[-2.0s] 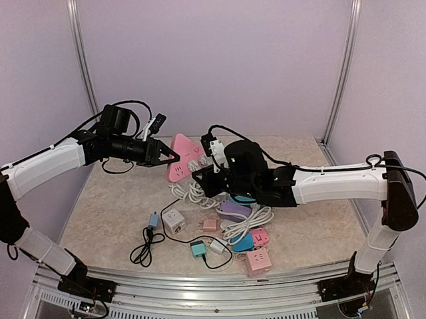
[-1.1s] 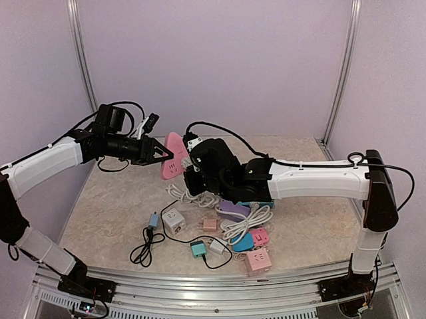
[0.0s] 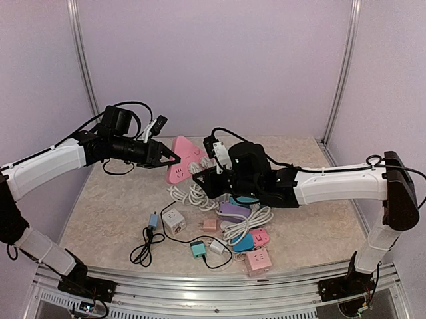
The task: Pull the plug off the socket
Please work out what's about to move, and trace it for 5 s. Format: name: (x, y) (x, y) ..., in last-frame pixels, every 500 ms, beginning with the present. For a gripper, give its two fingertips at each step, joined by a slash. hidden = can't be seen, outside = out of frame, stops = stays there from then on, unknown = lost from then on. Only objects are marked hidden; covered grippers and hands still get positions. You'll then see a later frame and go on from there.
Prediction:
pink triangular power socket: (183, 160) (182, 159) (180, 159) (183, 159) (183, 158) (181, 157) (181, 157) (184, 158) (184, 157) (176, 152) (173, 149)
white corded plug A: (194, 168) (192, 167) (191, 167) (193, 167) (194, 167) (192, 165) (192, 166) (196, 167) (195, 166) (189, 173) (191, 180)
white corded plug B: (205, 163) (203, 162) (202, 161) (204, 162) (205, 161) (203, 160) hidden (208, 161) (207, 160) hidden (192, 149)
robot's left gripper: (175, 160)/(179, 159) (170, 158)/(174, 156) (168, 157)/(172, 156) (175, 159)/(179, 158) (175, 158)/(179, 158) (172, 157)/(176, 156) (171, 157)/(176, 156) (175, 158)/(179, 157) (176, 158)/(180, 157) (168, 153)/(172, 152) (163, 151)/(168, 149)
robot's right gripper: (195, 177)/(199, 175) (189, 175)/(193, 173) (188, 175)/(192, 173) (195, 176)/(199, 175) (195, 176)/(199, 175) (191, 176)/(196, 174) (192, 176)/(197, 174) (198, 175)/(202, 174) (198, 175)/(202, 174) (191, 177)/(196, 175) (192, 187)/(197, 185)

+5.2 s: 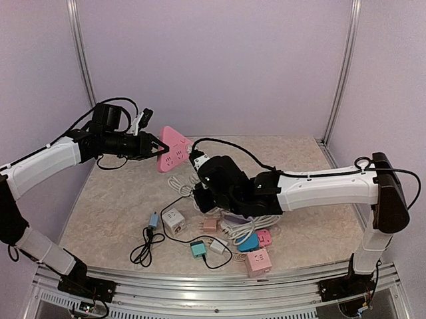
pink triangular power socket: (173, 149) (168, 144) (166, 140) (168, 141) (171, 142) (176, 153) (180, 160) (181, 161) stops
white corded plug A: (196, 181) (213, 176) (224, 175) (215, 189) (206, 202) (193, 208) stops
white corded plug B: (191, 149) (186, 143) (184, 140) (187, 140) (191, 141) (195, 154) (200, 161) (201, 163) (201, 164) (201, 165) (204, 166)
robot's left gripper: (163, 150)/(167, 149) (153, 142)/(158, 141) (155, 143)/(159, 141) (155, 142)/(160, 140) (159, 143)/(163, 142) (164, 155)/(169, 154) (170, 161)/(174, 160) (170, 161)/(175, 161) stops
robot's right gripper: (197, 187)/(202, 185) (228, 179)/(233, 178) (225, 184)/(230, 184) (225, 190)/(244, 190) (233, 175)/(255, 175) (217, 165)/(237, 160) (198, 177)/(216, 170) (200, 179)/(212, 175) (202, 176)/(206, 175) stops

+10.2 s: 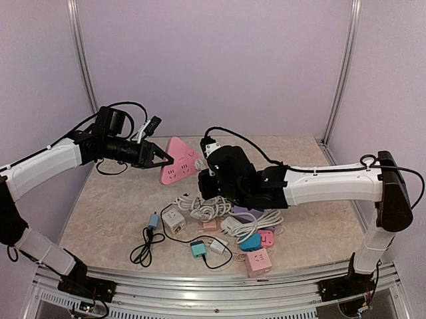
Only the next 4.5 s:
pink triangular power socket: (178, 161) (178, 163) (185, 162) (184, 162) (180, 161) (177, 159) (174, 155) (172, 165) (170, 177) (168, 187)
white corded plug B: (200, 165) (200, 166) (207, 166) (206, 164) (201, 165) (208, 166) (220, 168) (221, 172) (221, 176) (221, 179)
robot's left gripper: (168, 161)/(172, 161) (168, 162)/(171, 161) (174, 162)/(178, 162) (174, 162)/(178, 162) (168, 161)/(172, 160) (168, 160)/(172, 159) (163, 157)/(167, 156) (154, 167)/(158, 164) (158, 180)/(163, 177) (151, 185)/(164, 176)
robot's right gripper: (200, 176)/(204, 175) (201, 177)/(205, 176) (208, 176)/(211, 175) (208, 176)/(211, 176) (200, 175)/(204, 174) (206, 181)/(209, 179) (219, 178)/(223, 178) (212, 183)/(235, 181) (231, 179)/(255, 178) (238, 176)/(262, 176)

